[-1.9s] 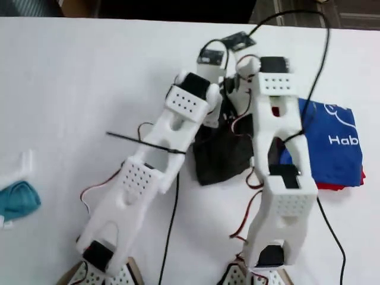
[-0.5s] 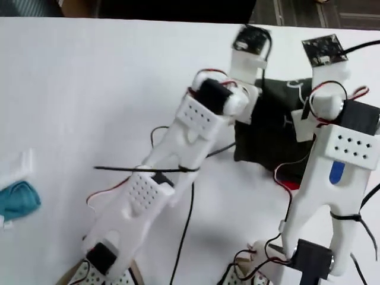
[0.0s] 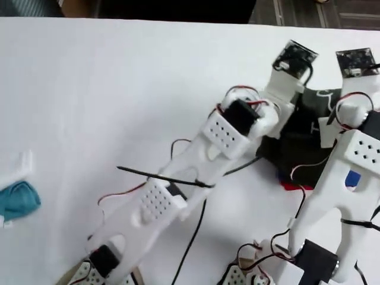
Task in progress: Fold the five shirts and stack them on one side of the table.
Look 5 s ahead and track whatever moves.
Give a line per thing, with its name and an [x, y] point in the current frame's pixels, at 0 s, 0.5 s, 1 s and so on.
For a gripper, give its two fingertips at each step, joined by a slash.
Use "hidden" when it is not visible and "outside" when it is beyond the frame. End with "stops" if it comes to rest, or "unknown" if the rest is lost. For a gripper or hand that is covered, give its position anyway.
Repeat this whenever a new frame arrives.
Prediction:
dark green shirt: [312, 138] [312, 142] [309, 144] [314, 143] [318, 142] stops
white shirt with panda logo: [13, 167] [13, 167] [13, 167] [13, 167] [13, 167] [13, 167] [13, 167] [13, 167] [14, 167] [14, 166] [24, 145]
left gripper: [270, 137]/[274, 138] [274, 140]/[288, 142] [229, 113]/[245, 116] [212, 106]/[228, 108] [195, 99]/[211, 101] [119, 84]/[138, 83] [65, 74]/[86, 71] outside outside outside [72, 112]/[76, 113]
right gripper: [338, 144]/[343, 142] [335, 148]/[341, 147] [343, 147]/[354, 148] [343, 145]/[354, 146] [343, 142]/[355, 144] [330, 135]/[342, 137] [286, 139]/[299, 138] [237, 160]/[250, 152] [239, 176]/[251, 168] [240, 192]/[253, 183] [240, 193]/[252, 185]

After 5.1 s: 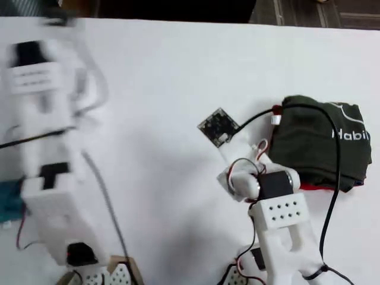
white shirt with panda logo: [27, 140] [116, 123] [131, 133] [131, 131] [131, 131] [157, 125] [167, 125] [166, 126] [170, 122] [173, 119] [175, 119]
left gripper: [72, 112]/[76, 113] [170, 129]/[173, 131] [107, 102]/[128, 100] [69, 138]/[88, 137] [74, 150]/[94, 148] [62, 153]/[81, 148] [57, 154]/[76, 148] [57, 154]/[76, 148] [57, 154]/[76, 148] [72, 146]/[90, 141] [96, 131]/[114, 129]
right gripper: [239, 192]/[252, 184] [261, 184]/[274, 177] [246, 176]/[259, 169] [193, 156]/[205, 147] [165, 141]/[176, 134] [202, 129]/[208, 125] [195, 119]/[205, 114] [162, 126]/[172, 120] [179, 112]/[185, 109] [210, 95]/[217, 93] [229, 90]/[239, 87]

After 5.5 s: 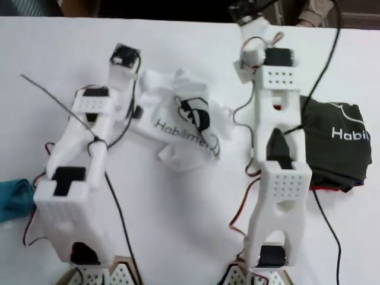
white shirt with panda logo: [177, 119] [168, 118] [163, 126] [146, 133] [129, 139] [126, 144] [141, 148] [155, 149] [160, 151] [165, 153] [168, 154]
left gripper: [121, 116]/[138, 118] [119, 113]/[123, 114] [102, 131]/[106, 132] [79, 148]/[84, 149] [57, 165]/[61, 166] [49, 170]/[53, 171] [63, 160]/[68, 161] [84, 151]/[88, 152] [88, 153]/[92, 154] [92, 155]/[96, 157] [92, 156]/[97, 158]
right gripper: [247, 84]/[260, 82] [275, 80]/[289, 80] [242, 82]/[255, 81] [204, 100]/[217, 97] [166, 119]/[178, 113] [158, 129]/[166, 124] [181, 132]/[186, 130] [203, 135]/[210, 132] [211, 140]/[220, 136] [220, 145]/[231, 140] [221, 142]/[231, 137]

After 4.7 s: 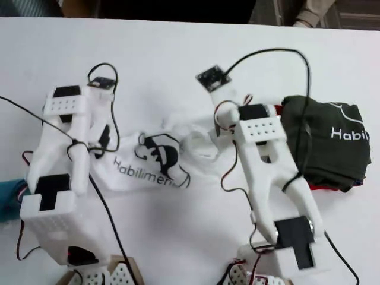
white shirt with panda logo: [167, 154] [168, 154] [169, 153] [169, 153] [173, 141] [167, 150] [165, 160] [162, 161] [161, 159] [162, 146] [169, 132]
left gripper: [93, 156]/[97, 158] [92, 157]/[96, 158] [90, 157]/[95, 158] [89, 157]/[93, 159] [83, 141]/[87, 142] [84, 154]/[88, 156] [82, 160]/[86, 162] [82, 160]/[86, 162] [81, 160]/[85, 162] [76, 159]/[81, 160] [75, 154]/[79, 156]
right gripper: [223, 147]/[235, 141] [219, 138]/[229, 134] [215, 129]/[223, 126] [211, 120]/[217, 118] [211, 93]/[216, 91] [202, 121]/[208, 119] [211, 156]/[219, 152] [206, 163]/[212, 160] [203, 164]/[209, 161] [211, 143]/[216, 140] [213, 121]/[218, 119]

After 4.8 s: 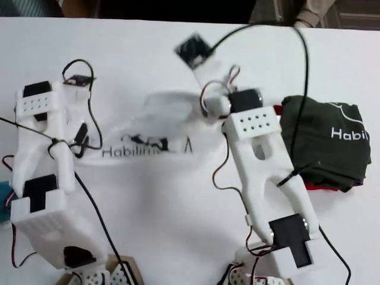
white shirt with panda logo: [167, 133] [171, 131] [175, 134] stops
left gripper: [75, 157]/[79, 158] [74, 151]/[78, 152] [78, 160]/[82, 162] [78, 160]/[82, 162] [75, 158]/[79, 160] [72, 155]/[77, 156] [72, 155]/[77, 156] [72, 154]/[78, 156] [72, 150]/[86, 155] [72, 146]/[94, 154] [72, 152]/[92, 160]
right gripper: [216, 122]/[221, 120] [208, 120]/[214, 118] [210, 120]/[222, 114] [209, 151]/[221, 144] [211, 159]/[223, 152] [209, 138]/[219, 132] [203, 125]/[211, 120] [204, 124]/[210, 121] [211, 121]/[217, 118] [217, 119]/[224, 115] [205, 121]/[215, 117]

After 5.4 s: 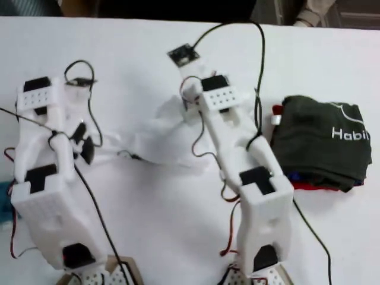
white shirt with panda logo: [176, 135] [176, 137] [175, 138] [175, 139] [175, 139] [175, 139] [175, 139] [175, 138] [175, 134] [178, 124] [182, 116]
left gripper: [72, 157]/[90, 164] [72, 157]/[90, 164] [72, 157]/[90, 164] [72, 157]/[90, 164] [71, 158]/[88, 165] [70, 159]/[87, 166] [70, 159]/[87, 166] [70, 159]/[87, 166] [74, 154]/[91, 161] [73, 141]/[92, 148] [73, 128]/[94, 131]
right gripper: [195, 123]/[207, 119] [195, 129]/[206, 124] [192, 141]/[204, 136] [191, 153]/[202, 148] [197, 157]/[206, 152] [197, 154]/[207, 149] [196, 154]/[204, 150] [199, 150]/[204, 147] [208, 133]/[212, 131] [223, 112]/[227, 110] [238, 100]/[242, 98]

